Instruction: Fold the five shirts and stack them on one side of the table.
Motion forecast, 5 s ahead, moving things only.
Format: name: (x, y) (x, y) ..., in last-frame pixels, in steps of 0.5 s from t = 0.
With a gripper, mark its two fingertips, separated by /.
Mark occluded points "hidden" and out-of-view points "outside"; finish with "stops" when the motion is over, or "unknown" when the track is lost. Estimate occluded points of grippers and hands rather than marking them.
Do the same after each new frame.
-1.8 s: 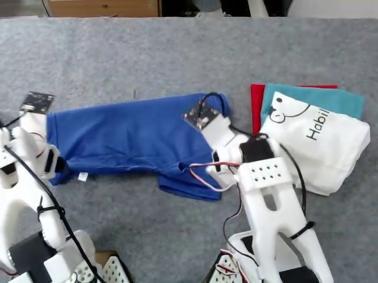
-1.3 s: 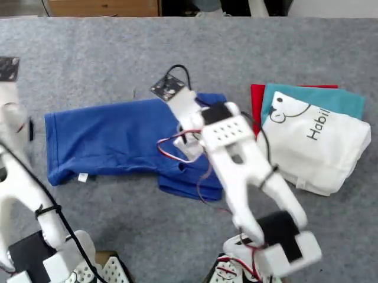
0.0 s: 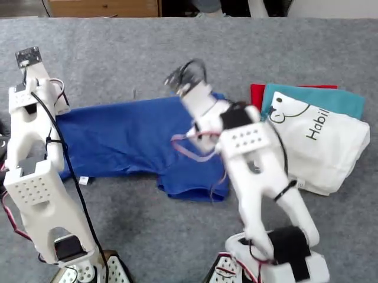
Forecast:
blue shirt: (148, 144) (148, 143) (146, 137) stops
left gripper: (54, 123)/(60, 121) (60, 128)/(70, 125) (64, 129)/(68, 128) (64, 127)/(68, 126) (64, 136)/(69, 135) (67, 147)/(72, 146) (70, 150)/(75, 149) stops
right gripper: (207, 154)/(211, 150) (208, 120)/(213, 117) (217, 107)/(221, 104) (220, 104)/(224, 101) (213, 124)/(218, 120) (199, 172)/(204, 167) (197, 192)/(202, 187) (197, 182)/(202, 177) (198, 190)/(204, 183) (195, 187)/(202, 177) (188, 198)/(196, 181)

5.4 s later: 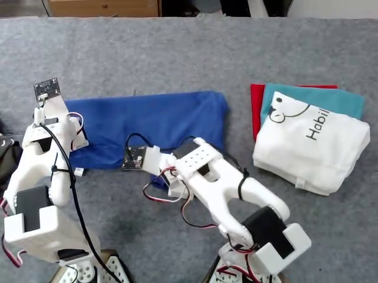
blue shirt: (145, 137) (144, 135) (137, 129) stops
left gripper: (71, 151)/(76, 150) (71, 151)/(76, 150) (71, 151)/(76, 150) (71, 151)/(76, 150) (71, 151)/(76, 150) (71, 151)/(76, 150) (71, 152)/(76, 150) (71, 152)/(76, 150) (59, 152)/(73, 148) (40, 153)/(68, 143) (31, 152)/(60, 142)
right gripper: (187, 194)/(190, 187) (189, 175)/(191, 169) (179, 144)/(180, 138) (175, 127)/(181, 116) (191, 123)/(198, 113) (201, 129)/(208, 123) (179, 131)/(186, 125) (161, 131)/(168, 125) (168, 124)/(174, 118) (182, 113)/(189, 107) (191, 107)/(198, 100)

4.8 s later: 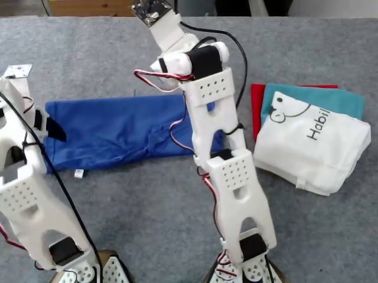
blue shirt: (136, 129) (132, 129) (122, 126) (118, 123) (136, 125) (151, 125) (157, 124) stops
left gripper: (28, 153)/(66, 140) (34, 149)/(52, 144) (36, 134)/(42, 133) (50, 112)/(56, 111) (95, 112)/(100, 113) (140, 121)/(145, 123) (160, 121)/(165, 122) (143, 110)/(149, 111) (127, 100)/(133, 100) (117, 99)/(122, 99) (112, 106)/(117, 106)
right gripper: (191, 107)/(198, 100) (191, 107)/(198, 100) (198, 106)/(205, 100) (228, 105)/(235, 100) (265, 107)/(272, 102) (284, 114)/(292, 110) (295, 119)/(302, 116) (287, 115)/(294, 111) (279, 111)/(286, 107) (248, 117)/(254, 113) (208, 131)/(214, 127)

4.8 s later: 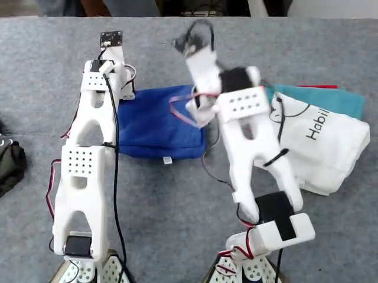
left gripper: (117, 108)/(122, 108) (104, 102)/(109, 102) (91, 97)/(97, 97) (87, 113)/(93, 113) (94, 143)/(99, 143) (94, 152)/(99, 152) (111, 155)/(116, 155) (113, 154)/(118, 154) (105, 132)/(110, 131) stops
right gripper: (208, 131)/(214, 127) (207, 131)/(214, 127) (206, 131)/(213, 126) (198, 125)/(204, 121) (195, 120)/(201, 116) (198, 118)/(204, 113) (196, 113)/(202, 109) (199, 109)/(210, 104) (200, 112)/(227, 105) (193, 134)/(229, 115) (197, 141)/(236, 123)

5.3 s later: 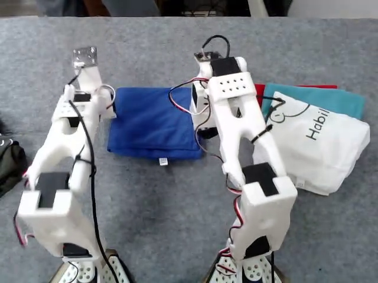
blue shirt: (156, 123) (156, 123) (156, 123) (155, 122) (156, 120) (171, 115) (206, 109) (206, 110) (193, 111) (179, 108) (182, 112)
left gripper: (101, 129)/(106, 128) (83, 148)/(88, 146) (88, 162)/(93, 160) (88, 162)/(93, 160) (87, 162)/(92, 161) (84, 163)/(88, 161) (83, 163)/(88, 161) (83, 163)/(88, 161) (82, 163)/(87, 161) (75, 162)/(80, 159) (73, 162)/(77, 159)
right gripper: (201, 136)/(239, 120) (186, 143)/(224, 123) (180, 141)/(216, 128) (182, 138)/(202, 130) (185, 131)/(192, 128) (200, 114)/(207, 112) (243, 101)/(249, 101) (235, 103)/(241, 102) (172, 107)/(178, 105) (135, 110)/(141, 106) (164, 108)/(170, 105)

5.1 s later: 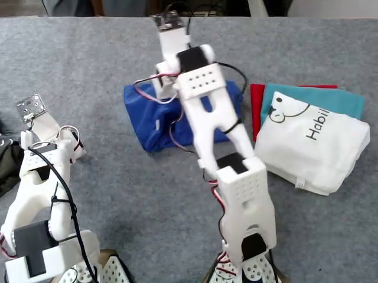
blue shirt: (183, 114) (189, 113) (194, 112) stops
left gripper: (73, 162)/(77, 159) (74, 162)/(78, 159) (74, 162)/(79, 159) (79, 158)/(84, 156) (113, 126)/(118, 125) (135, 104)/(140, 104) (127, 107)/(132, 107) (113, 116)/(119, 116) (101, 122)/(107, 122) stops
right gripper: (171, 107)/(178, 105) (196, 110)/(205, 108) (221, 114)/(232, 111) (234, 110)/(257, 104) (234, 108)/(267, 100) (230, 115)/(262, 108) (225, 119)/(257, 115) (220, 120)/(254, 121) (215, 120)/(250, 124) (215, 115)/(247, 119) (214, 110)/(243, 114)

